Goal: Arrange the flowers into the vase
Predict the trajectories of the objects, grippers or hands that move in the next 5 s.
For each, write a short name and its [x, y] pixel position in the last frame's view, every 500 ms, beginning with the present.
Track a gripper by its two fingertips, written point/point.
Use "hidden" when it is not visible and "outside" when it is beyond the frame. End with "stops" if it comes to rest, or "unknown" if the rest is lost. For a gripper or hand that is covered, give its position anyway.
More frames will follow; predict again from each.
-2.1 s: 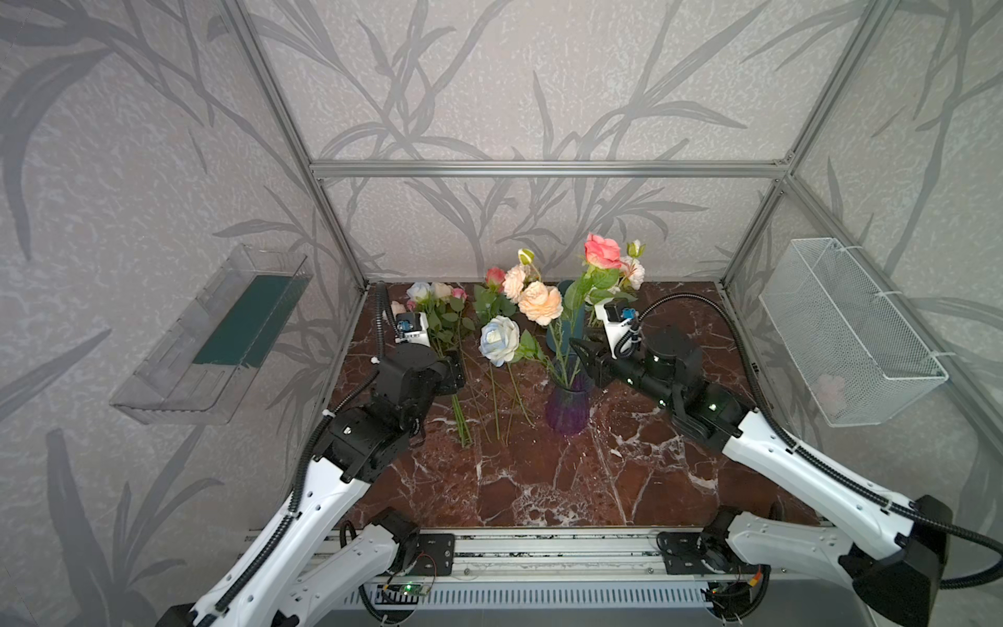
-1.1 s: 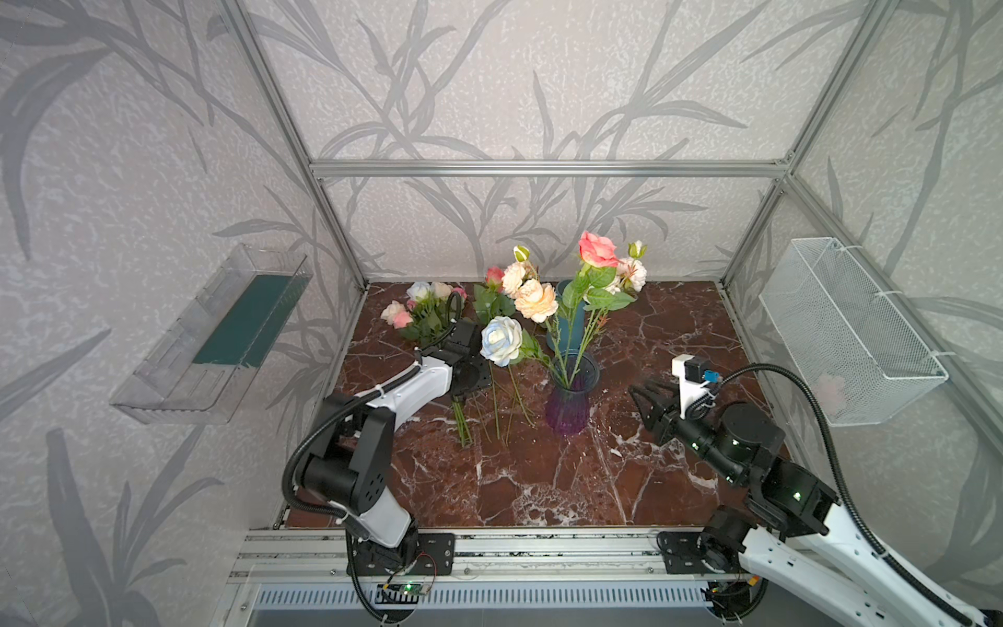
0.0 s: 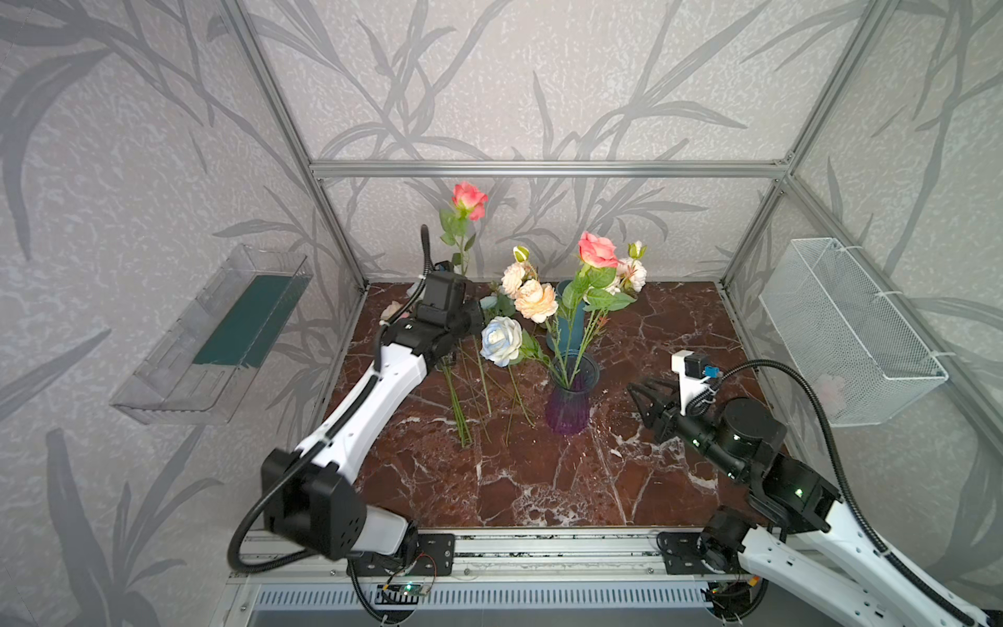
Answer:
coral pink rose: [469, 266] [478, 250] [497, 259] [509, 255] [594, 228] [615, 230] [565, 304] [552, 297] stops
robot's left gripper: [473, 313]/[473, 313] [459, 321]/[459, 321] [491, 343]/[492, 343] [478, 336]/[495, 354] [396, 329]/[427, 332] [372, 325]/[402, 318] [369, 324]/[399, 316] [389, 325]/[415, 311] [420, 349]/[435, 338] [448, 351]/[458, 345] [491, 350]/[502, 345]
robot's right gripper: [627, 382]/[639, 376] [579, 336]/[591, 322] [472, 330]/[485, 313] [463, 311]/[464, 311] [562, 300]/[563, 300] [586, 266]/[586, 265] [568, 318]/[582, 309] [622, 328]/[637, 320] [625, 382]/[639, 377] [621, 393]/[634, 389] [626, 399]/[639, 395]

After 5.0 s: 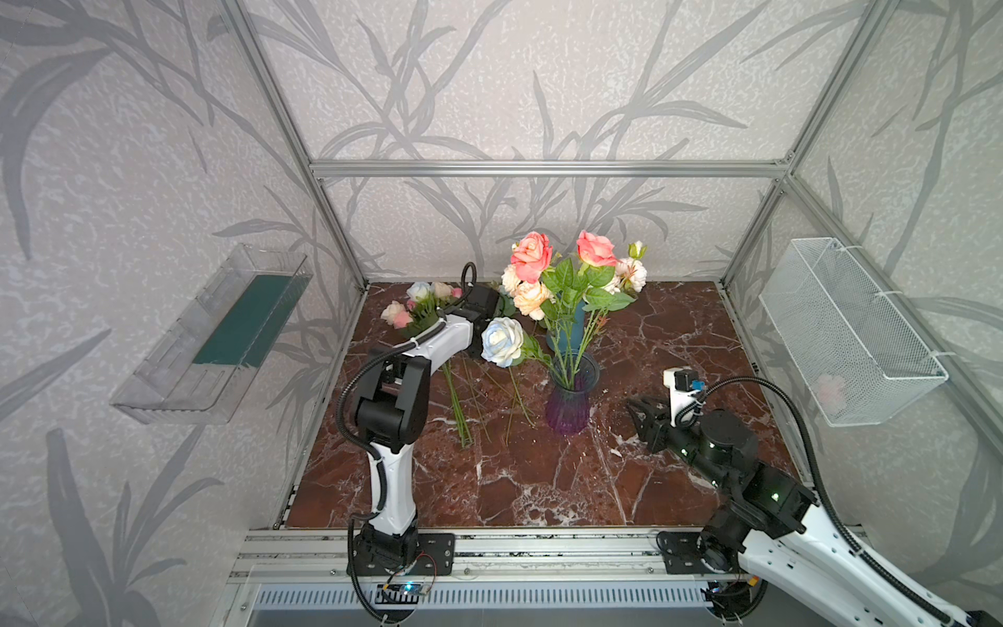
light blue flower spray: [500, 334] [500, 334] [480, 295] [446, 239] [457, 177] [483, 206] [521, 219] [577, 208] [634, 196] [623, 235] [605, 300]
robot's left gripper: [491, 350]/[502, 345] [506, 359]/[512, 357] [497, 336]/[498, 336] [447, 299]/[448, 299] [478, 297]/[478, 298] [490, 324]/[491, 325] [489, 327]/[490, 327] [454, 307]/[481, 328] [411, 297]/[446, 304] stops
robot's right gripper: [626, 399]/[639, 395] [629, 403]/[642, 399] [630, 403]/[643, 399] [628, 383]/[639, 376] [564, 355]/[573, 339] [486, 315]/[500, 297] [468, 301]/[474, 295] [480, 291]/[482, 288] [634, 228]/[637, 227] [576, 279]/[579, 277] [581, 331]/[589, 327]

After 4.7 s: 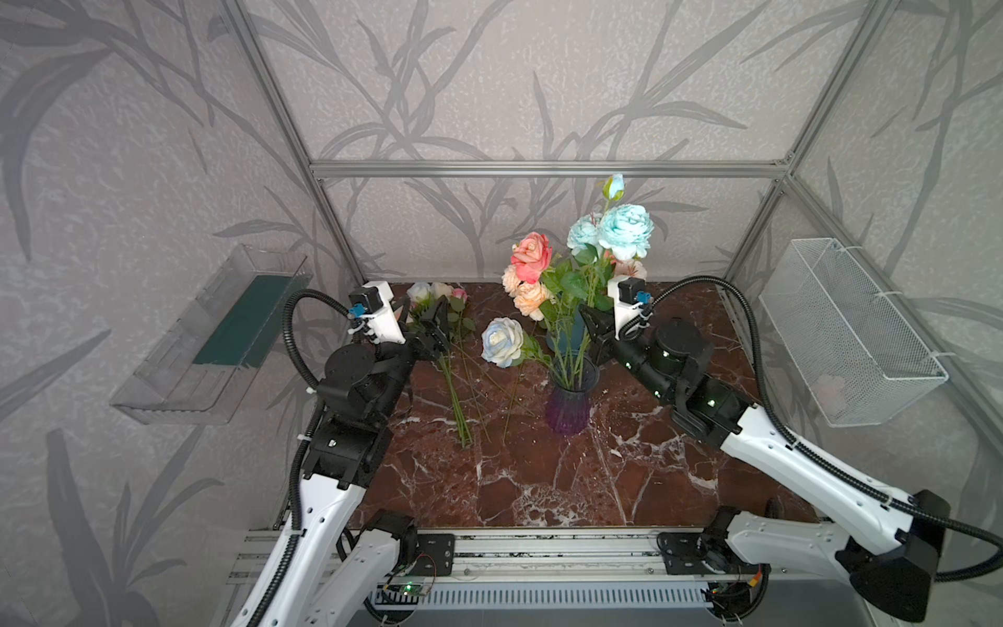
light blue flower spray: [600, 265] [608, 323] [600, 329] [567, 346] [533, 363] [528, 371] stops
light pink rosebud stem: [428, 351] [428, 351] [428, 351] [428, 351] [428, 351] [428, 351] [428, 351] [428, 351] [428, 350] [428, 348] [418, 323]
robot's left gripper: [409, 298]/[443, 298] [414, 298]/[447, 298] [423, 300]/[455, 300] [429, 301]/[461, 302] [432, 304]/[463, 303] [407, 315]/[435, 304] [447, 342]/[462, 332] [457, 356]/[466, 348] [461, 351]/[466, 347] [463, 346]/[463, 345] [449, 321]/[449, 321]
robot's right gripper: [581, 301]/[583, 300] [577, 341]/[588, 336] [575, 362]/[594, 353] [581, 383]/[603, 371] [594, 385]/[616, 372] [628, 387]/[646, 378] [641, 402]/[653, 399] stops

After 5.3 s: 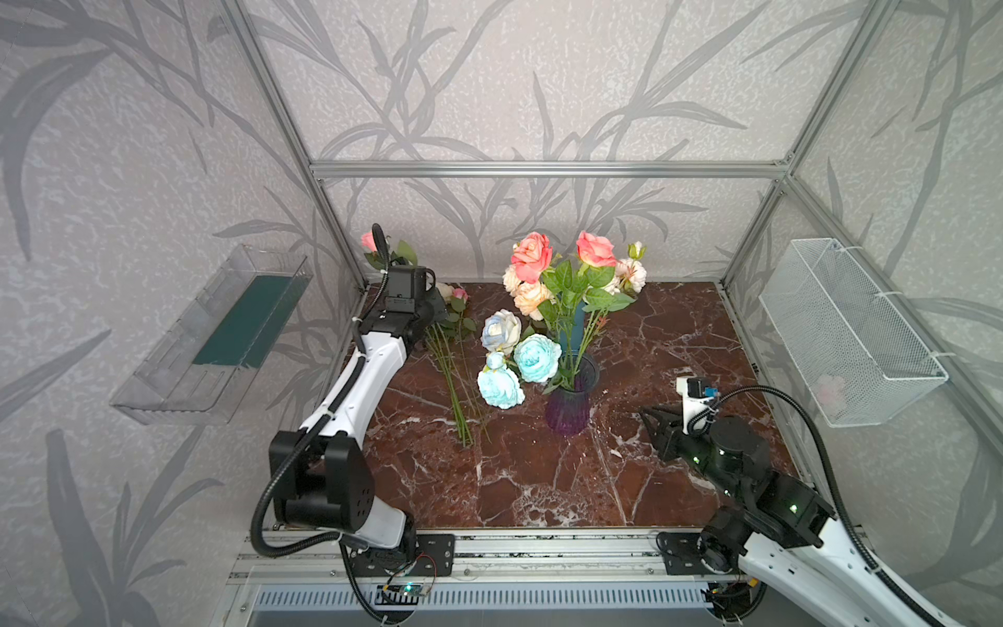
light pink rosebud stem: [407, 295] [409, 216] [426, 138] [508, 131] [622, 194] [625, 216] [606, 254] [596, 285] [595, 301] stops
robot's left gripper: [432, 304]/[432, 304] [433, 257]/[434, 257] [410, 172]/[410, 172] [536, 189]/[536, 189] [627, 259]/[627, 259] [626, 280]/[626, 280] [613, 296]/[614, 296] [591, 290]/[620, 311] [561, 263]/[603, 294] [442, 244]/[495, 253] [395, 303]/[437, 293]
robot's right gripper: [640, 406]/[650, 404] [639, 406]/[649, 405] [635, 404]/[644, 403] [634, 403]/[644, 401] [639, 402]/[648, 401] [641, 403]/[650, 402] [639, 404]/[648, 403] [636, 404]/[646, 403] [631, 404]/[643, 402] [615, 377]/[631, 374] [594, 361]/[609, 362]

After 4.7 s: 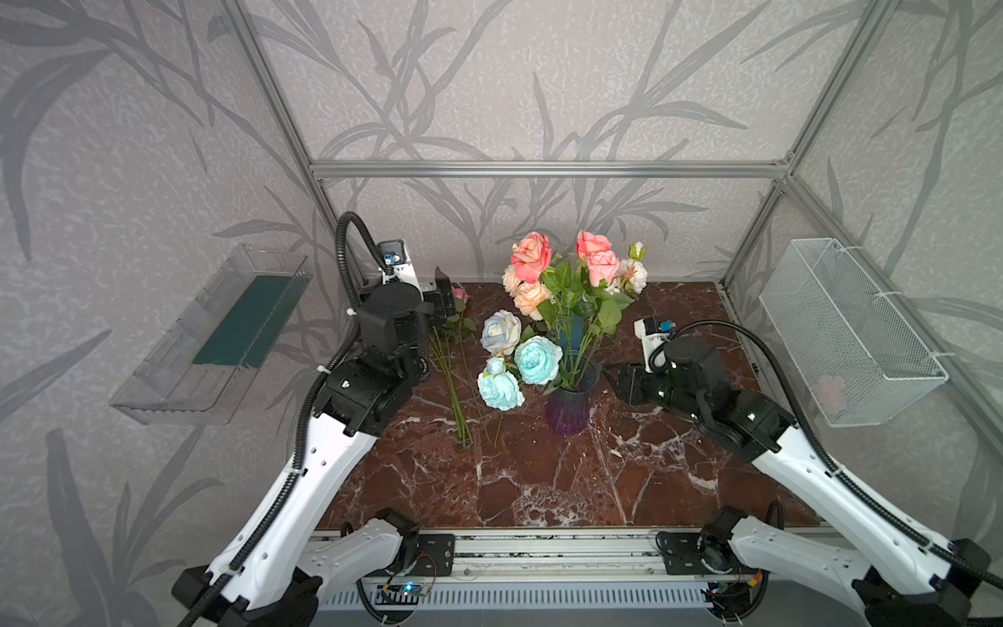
coral pink rose: [547, 295] [548, 295] [549, 296] [554, 297] [613, 264] [644, 225] [647, 215] stops
light blue flower spray: [530, 375] [531, 376] [534, 378] [540, 379] [581, 332] [602, 279] [607, 263] stops
light pink rosebud stem: [596, 306] [596, 306] [597, 306] [602, 307] [654, 284] [674, 247] [674, 234] stops
purple glass vase: [569, 397] [569, 397] [570, 397] [576, 397] [630, 359] [637, 327] [635, 317] stops
robot's left gripper: [390, 277]/[438, 271] [396, 310]/[437, 299] [393, 308]/[434, 297] [395, 308]/[436, 297] [398, 307]/[439, 297] [409, 310]/[448, 301] [414, 313]/[452, 304] [418, 313]/[456, 305] [420, 313]/[457, 305] [431, 313]/[468, 306] [440, 316]/[475, 309]
robot's right gripper: [602, 364]/[619, 363] [587, 371]/[598, 372] [581, 368]/[589, 369] [586, 368]/[590, 368] [644, 335]/[647, 337] [654, 297]/[657, 299] [655, 292]/[657, 294] [655, 290]/[658, 293] [653, 281]/[663, 289] [669, 294]/[680, 302] [600, 332]/[613, 338]

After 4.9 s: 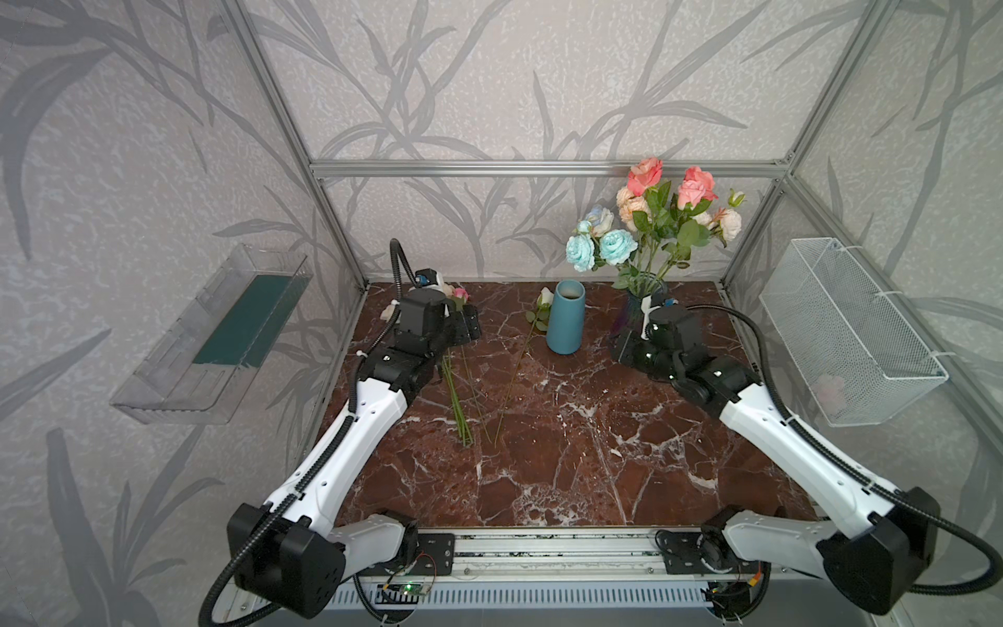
teal ceramic vase: [566, 318] [566, 318] [566, 318] [566, 318] [566, 318] [567, 318] [571, 319] [572, 319] [571, 323] [573, 332] [576, 355]
robot's right gripper: [607, 334]/[620, 340] [580, 295]/[595, 301] [572, 290]/[588, 296] [574, 279]/[589, 285] [574, 285]/[584, 289] [582, 286]/[587, 289] [588, 290]/[593, 292] [595, 294]/[598, 296] [596, 301]/[598, 302] [599, 312]/[601, 312] [611, 331]/[613, 331]

